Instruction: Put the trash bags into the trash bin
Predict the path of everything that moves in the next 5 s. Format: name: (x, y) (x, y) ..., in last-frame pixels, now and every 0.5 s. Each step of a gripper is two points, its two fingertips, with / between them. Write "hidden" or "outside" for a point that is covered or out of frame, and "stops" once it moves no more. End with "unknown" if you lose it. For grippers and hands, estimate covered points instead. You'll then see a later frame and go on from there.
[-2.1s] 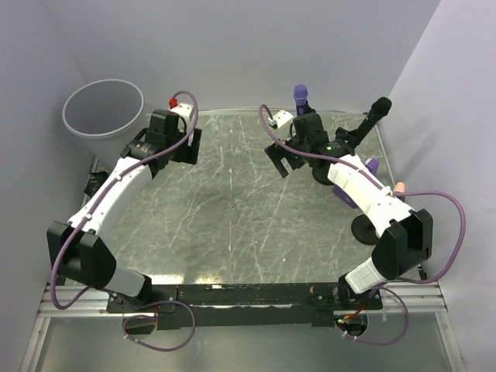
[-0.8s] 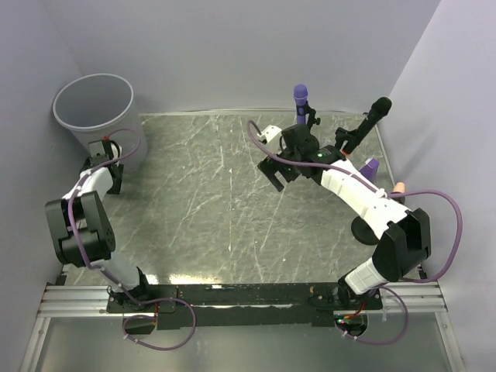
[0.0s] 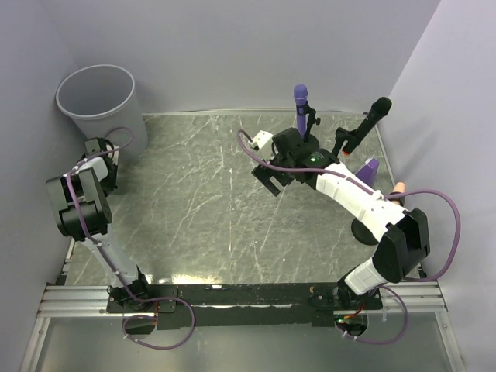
black trash bag roll: hidden (178, 183) (221, 182) (221, 186) (221, 186) (221, 186) (221, 186) (229, 183) (233, 179) (233, 175) (228, 175)
black trash bag: hidden (178, 183) (221, 182) (221, 186) (221, 186) (221, 186) (221, 186) (229, 183) (233, 179) (233, 175) (237, 176)
robot's left gripper: (104, 192)/(107, 192) (176, 191)/(178, 192) (224, 195)/(226, 195) (188, 185)/(200, 182) (212, 176)/(221, 182) (216, 177)/(224, 183) (219, 183)/(225, 189) (230, 182)/(233, 182) (236, 177)/(238, 176) (235, 176)/(237, 174) (232, 179)/(236, 176)
robot's right gripper: (270, 186)/(286, 167) (290, 178)/(310, 163) (295, 182)/(316, 169) (259, 179)/(277, 166) (262, 172)/(282, 161) (269, 176)/(289, 164) (268, 176)/(288, 164) (268, 178)/(285, 170) (238, 177)/(248, 182) (237, 174)/(242, 177) (238, 176)/(238, 176)

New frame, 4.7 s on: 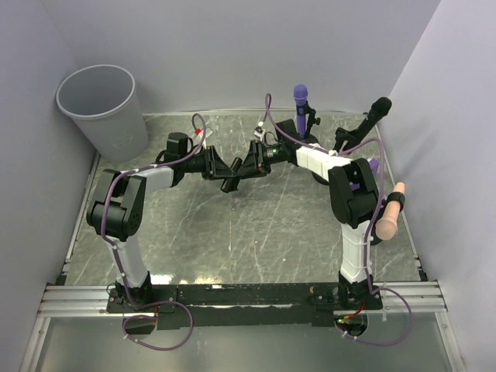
black trash bag roll: (232, 175) (225, 175) (225, 174) (225, 172) (226, 169) (214, 160) (217, 163) (219, 164) (218, 166) (210, 144) (203, 124)
black trash bag: (232, 175) (241, 177) (245, 171) (249, 164) (252, 156) (252, 155) (260, 170) (264, 178) (269, 189) (252, 178) (235, 167)
robot's left gripper: (234, 176)/(236, 175) (225, 182)/(235, 178) (210, 187)/(224, 183) (212, 183)/(225, 180) (214, 182)/(225, 179) (211, 153)/(220, 153) (204, 156)/(214, 156) (216, 164)/(226, 166) (219, 166)/(220, 166) (208, 136)/(208, 137) (202, 124)/(202, 125)
robot's right gripper: (237, 174)/(241, 177) (240, 175)/(240, 175) (250, 177)/(250, 177) (255, 159)/(255, 159) (263, 135)/(263, 135) (283, 141)/(283, 141) (305, 161)/(305, 161) (309, 177)/(309, 177) (301, 180)/(311, 172) (272, 143)/(285, 127) (236, 138)/(241, 118)

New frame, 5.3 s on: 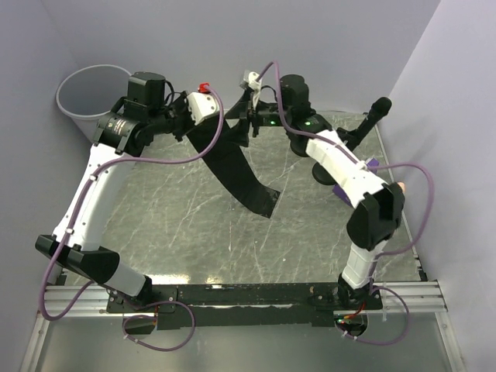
black trash bag roll: (203, 124) (200, 119) (207, 118) (196, 100) (191, 107) (195, 139) (202, 178) (205, 203) (208, 201) (211, 197) (216, 197)
black trash bag: (234, 168) (231, 163) (242, 159) (225, 150) (220, 147) (229, 162) (240, 185) (239, 203) (239, 201) (241, 195) (244, 200)
robot's left gripper: (201, 119)/(201, 120) (195, 110)/(195, 111) (200, 107)/(201, 108) (186, 92)/(187, 93) (182, 94)/(183, 95) (182, 114)/(182, 115) (199, 189)/(200, 189) (204, 198)/(211, 197) (205, 197)/(216, 194) (206, 196)/(216, 194) (214, 195)/(227, 194)
robot's right gripper: (220, 137)/(225, 117) (211, 137)/(211, 137) (223, 135)/(223, 135) (219, 145)/(220, 136) (206, 127)/(206, 127) (225, 148)/(225, 148) (232, 188)/(232, 188) (232, 207)/(232, 207) (235, 200)/(235, 200) (245, 194)/(245, 194) (256, 196)/(256, 196)

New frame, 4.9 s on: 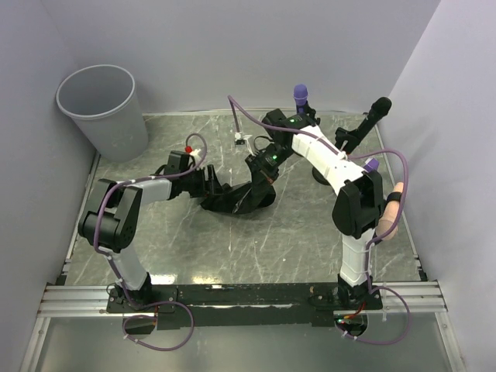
black trash bag roll: (215, 196) (219, 198) (221, 200) (225, 203) (215, 201) (201, 178) (198, 156) (198, 156) (199, 159) stops
black trash bag: (243, 198) (248, 206) (254, 214) (259, 219) (252, 218) (242, 206) (237, 194) stops
robot's left gripper: (210, 195)/(224, 194) (220, 193)/(231, 193) (220, 194)/(233, 193) (223, 197)/(235, 199) (229, 197)/(230, 197) (216, 165)/(216, 166) (211, 157)/(211, 158) (215, 157)/(216, 158) (214, 157)/(215, 159) (213, 154)/(214, 158) (206, 153)/(212, 168)
robot's right gripper: (253, 195)/(253, 195) (268, 209)/(268, 209) (279, 221)/(279, 221) (281, 225)/(281, 225) (281, 193)/(287, 190) (246, 168)/(251, 154) (222, 152)/(223, 139) (216, 150)/(216, 140) (214, 154)/(214, 145) (216, 155)/(216, 155) (219, 157)/(219, 157)

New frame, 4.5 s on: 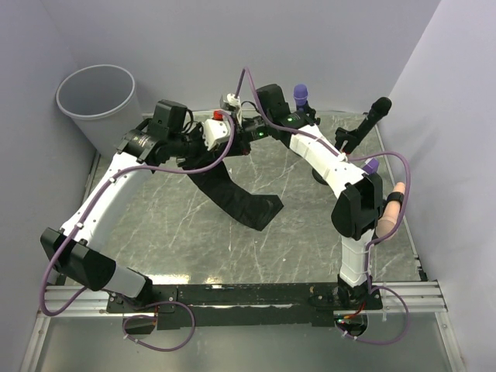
black trash bag roll: (199, 159) (201, 160) (204, 161) (206, 158) (208, 138) (210, 118) (211, 112) (211, 111) (223, 103) (224, 97) (204, 108)
black trash bag: (235, 195) (236, 195) (236, 195) (238, 193) (241, 179) (244, 165) (244, 161) (243, 160) (249, 161) (250, 159) (260, 155)
robot's left gripper: (213, 155)/(214, 157) (207, 153)/(213, 168) (204, 159)/(210, 173) (212, 164)/(215, 172) (214, 156)/(216, 160) (219, 121)/(221, 125) (218, 118)/(220, 122) (212, 114)/(214, 118) (219, 109)/(222, 112) (225, 98)/(229, 101) (193, 108)/(197, 110)
robot's right gripper: (216, 155)/(216, 155) (219, 157)/(219, 157) (218, 154)/(218, 154) (220, 153)/(220, 152) (233, 145)/(238, 133) (222, 138)/(225, 122) (211, 132)/(211, 130) (214, 134)/(214, 134) (226, 127)/(226, 127) (228, 119)/(228, 119) (233, 125)/(233, 125)

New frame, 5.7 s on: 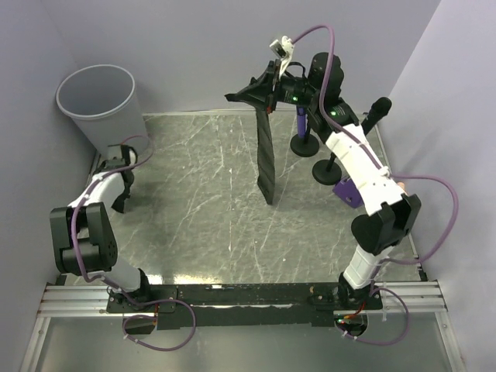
black trash bag roll: (121, 197) (104, 204) (88, 211) (77, 215) stops
black trash bag: (263, 143) (258, 136) (254, 129) (248, 127) (244, 136) (242, 155) (233, 173) (224, 191) (225, 179) stops
robot's left gripper: (109, 197)/(113, 198) (99, 194)/(120, 194) (187, 161)/(204, 178) (226, 148)/(234, 171) (258, 167)/(258, 170) (227, 175)/(227, 175) (221, 177)/(221, 177) (222, 185)/(222, 185) (225, 171)/(225, 171) (225, 175)/(225, 175) (214, 160)/(218, 151)
robot's right gripper: (234, 96)/(234, 96) (235, 80)/(235, 80) (223, 56)/(223, 56) (209, 83)/(209, 83) (209, 80)/(209, 80) (242, 100)/(258, 90) (267, 135)/(284, 118) (255, 196)/(254, 172) (249, 199)/(240, 178) (236, 199)/(229, 187) (233, 170)/(233, 170)

